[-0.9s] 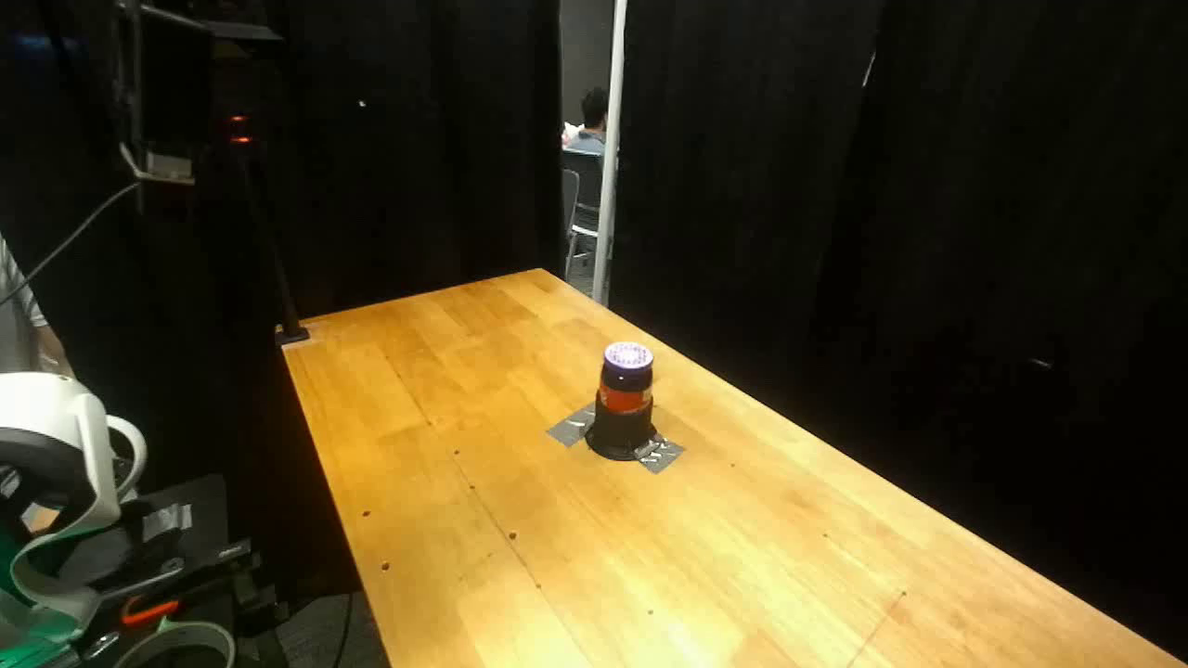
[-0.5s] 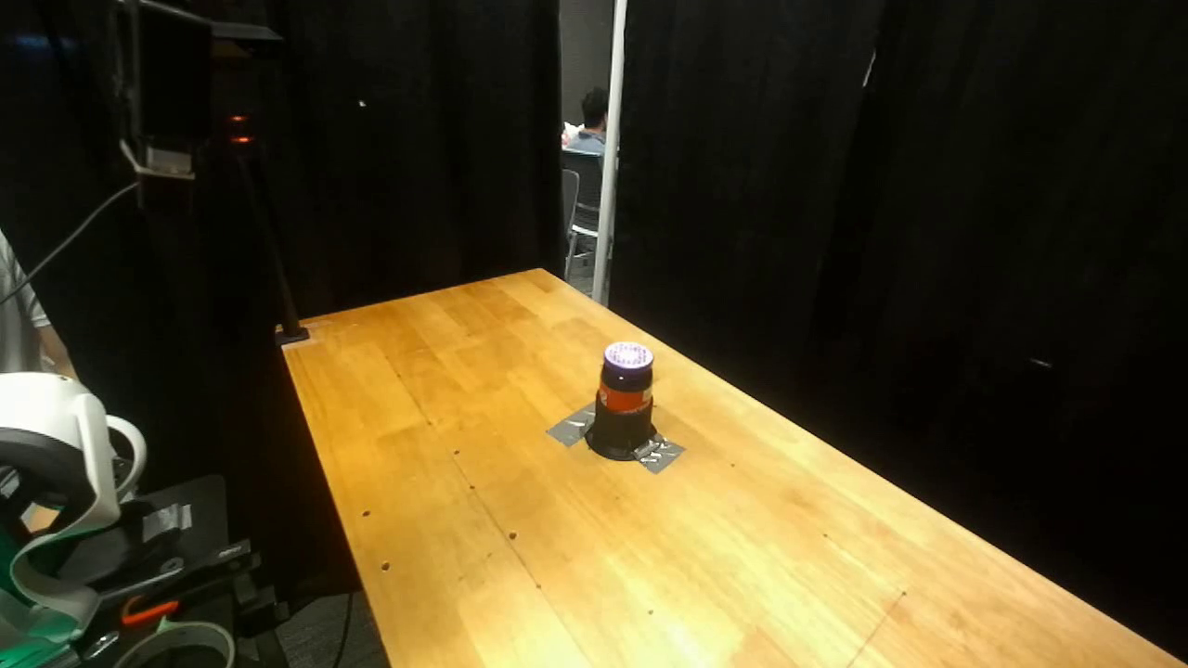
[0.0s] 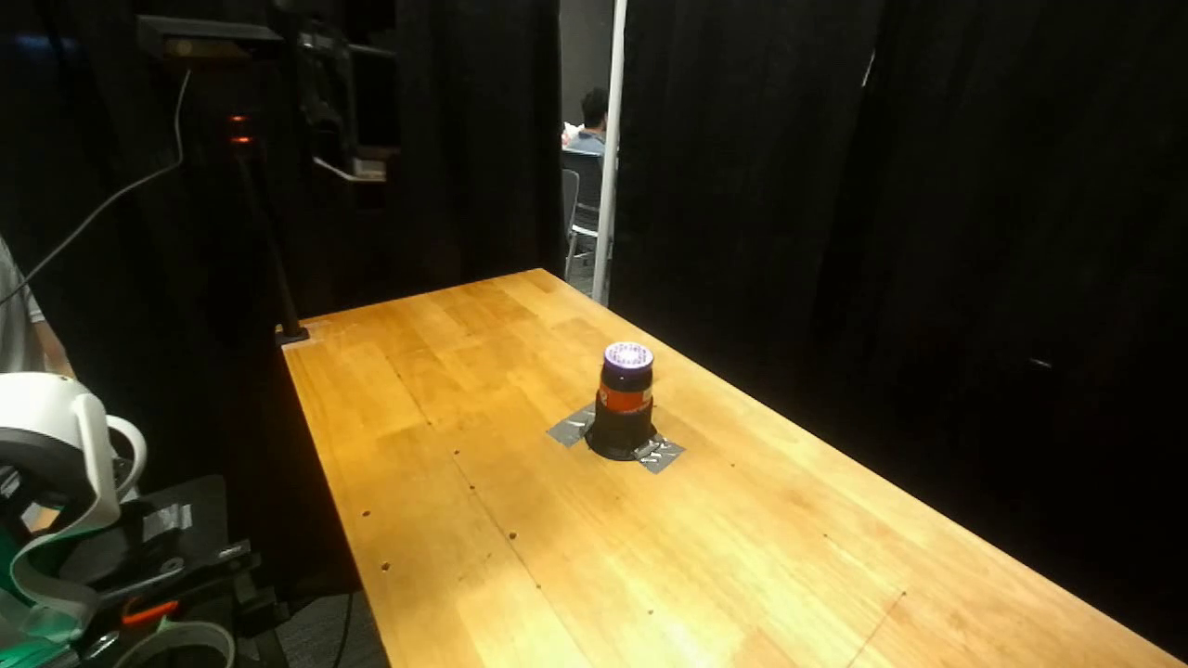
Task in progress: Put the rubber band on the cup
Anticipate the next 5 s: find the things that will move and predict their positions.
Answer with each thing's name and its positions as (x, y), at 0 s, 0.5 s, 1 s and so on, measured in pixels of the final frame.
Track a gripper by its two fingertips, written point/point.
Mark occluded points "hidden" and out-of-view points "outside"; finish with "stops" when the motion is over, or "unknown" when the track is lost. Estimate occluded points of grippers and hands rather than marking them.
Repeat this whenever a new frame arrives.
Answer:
rubber band: (353, 174) (537, 232) (589, 280) (632, 327) (635, 353) (635, 362) (639, 364) (643, 366) (627, 373) (607, 377) (608, 380)
gripper: (366, 208)/(335, 180) (566, 257)/(523, 234) (643, 302)/(600, 278) (657, 343)/(616, 316) (653, 369)/(615, 339) (656, 378)/(618, 347) (659, 383)/(621, 352) (670, 387)/(631, 355) (643, 398)/(607, 365) (606, 412)/(574, 373) (591, 419)/(574, 399)

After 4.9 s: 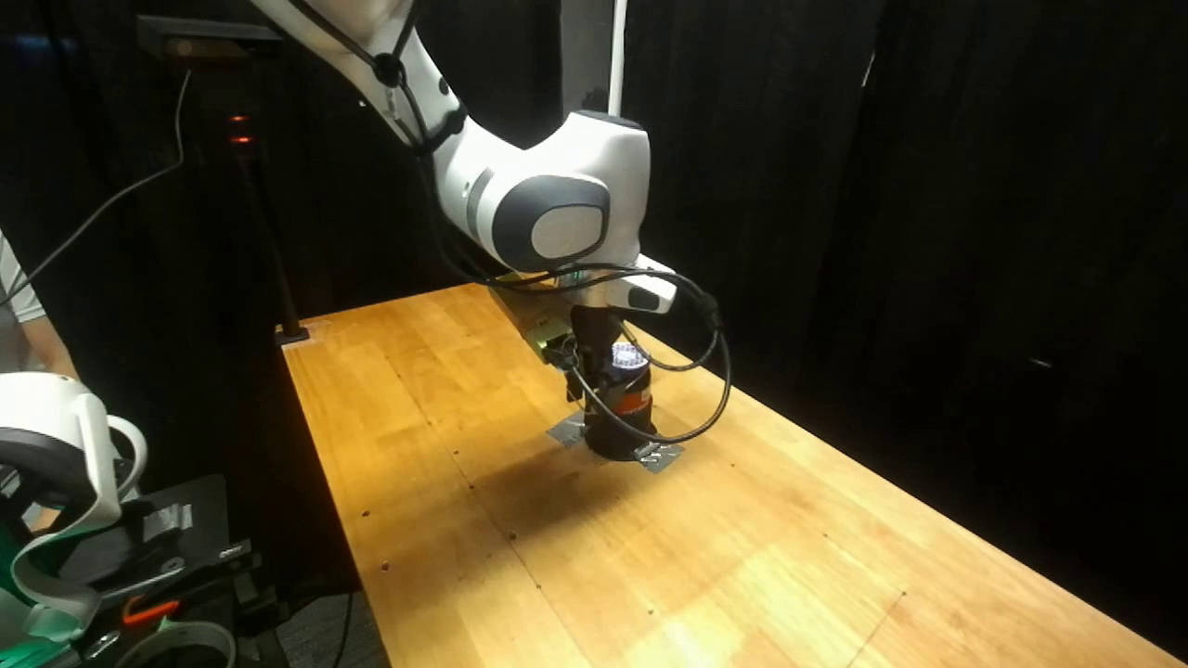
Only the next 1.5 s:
gripper: (590, 422)/(572, 398) (589, 395)/(589, 395) (583, 360)/(582, 358) (594, 358)/(592, 356)

